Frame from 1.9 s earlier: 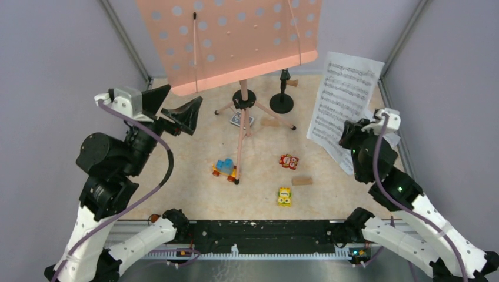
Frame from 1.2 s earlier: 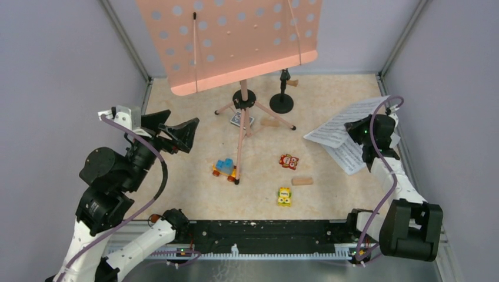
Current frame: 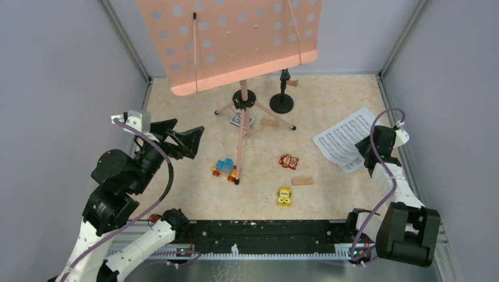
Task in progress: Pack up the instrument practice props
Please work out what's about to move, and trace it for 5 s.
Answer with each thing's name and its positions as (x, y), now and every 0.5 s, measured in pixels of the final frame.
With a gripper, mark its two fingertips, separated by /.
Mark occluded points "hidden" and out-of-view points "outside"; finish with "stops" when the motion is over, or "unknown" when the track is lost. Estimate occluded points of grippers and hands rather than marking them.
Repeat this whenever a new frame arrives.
pink perforated music stand: (236, 66) (236, 66) (236, 66) (236, 66) (236, 66) (236, 66) (241, 67) (275, 74) (293, 78) (275, 74) (277, 74)
robot's left gripper: (179, 118)/(204, 125) (176, 128)/(201, 134) (205, 146)/(227, 152) (221, 137)/(239, 144) (214, 125)/(228, 124) (213, 115)/(226, 114) (216, 135)/(228, 135) (215, 142)/(228, 142) (221, 141)/(231, 141) (224, 132)/(233, 131) (223, 130)/(232, 130)
robot's right gripper: (362, 143)/(367, 150) (371, 141)/(383, 157) (340, 126)/(354, 133) (290, 131)/(302, 125) (263, 116)/(274, 105) (242, 100)/(253, 89) (238, 94)/(239, 93) (264, 104)/(266, 102) (275, 115)/(277, 114) (261, 107)/(263, 105) (266, 110)/(268, 108)

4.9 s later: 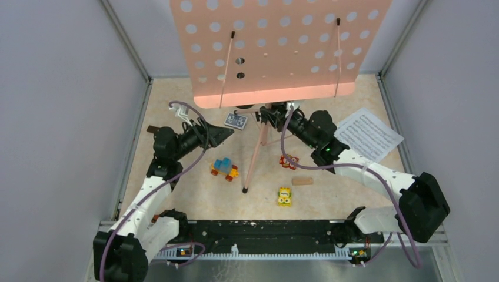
robot's left gripper: (223, 130)/(233, 129) (223, 137)/(232, 136) (222, 138)/(232, 138) (232, 138)/(241, 139) (248, 124)/(255, 123) (257, 121)/(260, 120) (262, 120)/(262, 120) (260, 121)/(260, 121) (247, 133)/(250, 120) (236, 133)/(250, 145) (249, 120)/(256, 139)

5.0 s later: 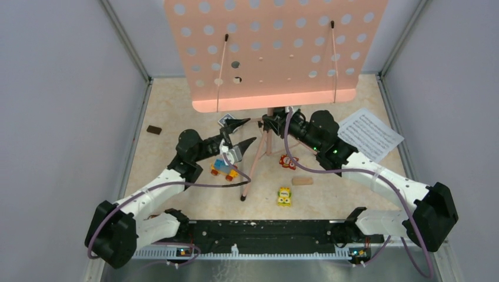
robot's left gripper: (251, 120)/(256, 137) (259, 118)/(261, 128) (262, 120)/(263, 127) (262, 121)/(263, 128) (262, 124)/(263, 125) (261, 124)/(262, 125) (262, 124)/(263, 124) (264, 124)/(264, 124) (260, 125)/(261, 117) (222, 117)/(238, 119) (231, 120)/(245, 141)
robot's right gripper: (264, 118)/(266, 116) (264, 118)/(266, 116) (264, 119)/(266, 116) (264, 119)/(266, 116) (264, 119)/(266, 116) (264, 119)/(266, 117) (265, 118)/(267, 116) (265, 118)/(267, 116) (265, 117)/(267, 115) (265, 118)/(267, 116) (258, 130)/(270, 116)

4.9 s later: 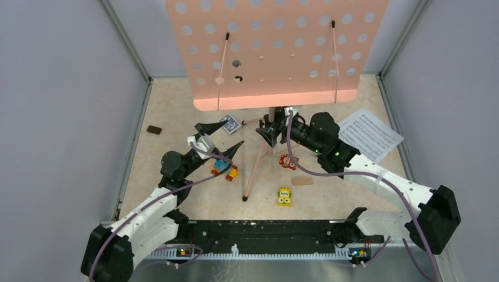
robot's left gripper: (228, 121)/(243, 140) (246, 115)/(253, 136) (256, 122)/(260, 142) (260, 114)/(263, 129) (263, 118)/(264, 123) (262, 122)/(262, 122) (258, 125)/(258, 125) (259, 125)/(259, 125) (259, 124)/(259, 124) (259, 124)/(259, 124) (258, 132)/(256, 120)
robot's right gripper: (257, 129)/(268, 116) (277, 145)/(290, 132) (286, 141)/(299, 130) (292, 134)/(292, 133) (292, 134)/(292, 133) (291, 134)/(292, 133) (285, 136)/(294, 128) (271, 119)/(279, 110) (260, 115)/(264, 109) (261, 115)/(262, 113) (261, 115)/(262, 113)

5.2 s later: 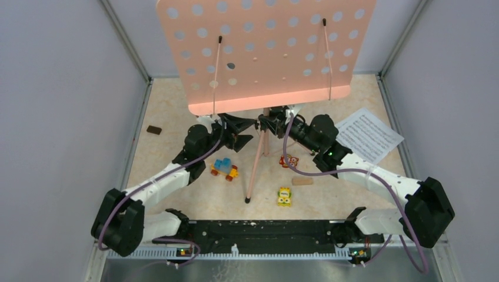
robot's left gripper: (251, 134)/(254, 120) (229, 120)/(246, 133) (247, 124)/(253, 145) (255, 118)/(257, 133) (257, 122)/(257, 137) (258, 124)/(258, 126) (257, 126)/(257, 126) (260, 123)/(260, 123) (261, 122)/(261, 122) (244, 124)/(252, 112) (239, 118)/(253, 140)

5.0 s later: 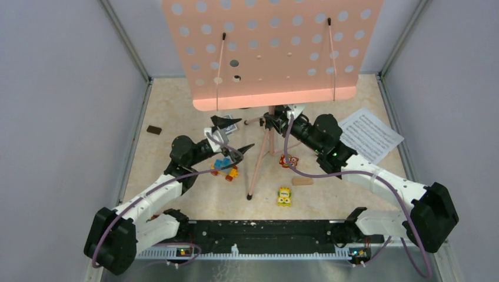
robot's left gripper: (242, 119)/(254, 143) (259, 116)/(262, 133) (263, 122)/(263, 124) (264, 122)/(264, 122) (266, 120)/(266, 120) (268, 120)/(268, 117) (243, 118)/(256, 111) (243, 119)/(257, 134) (256, 109)/(264, 129) (265, 115)/(267, 121) (269, 119)/(269, 119)

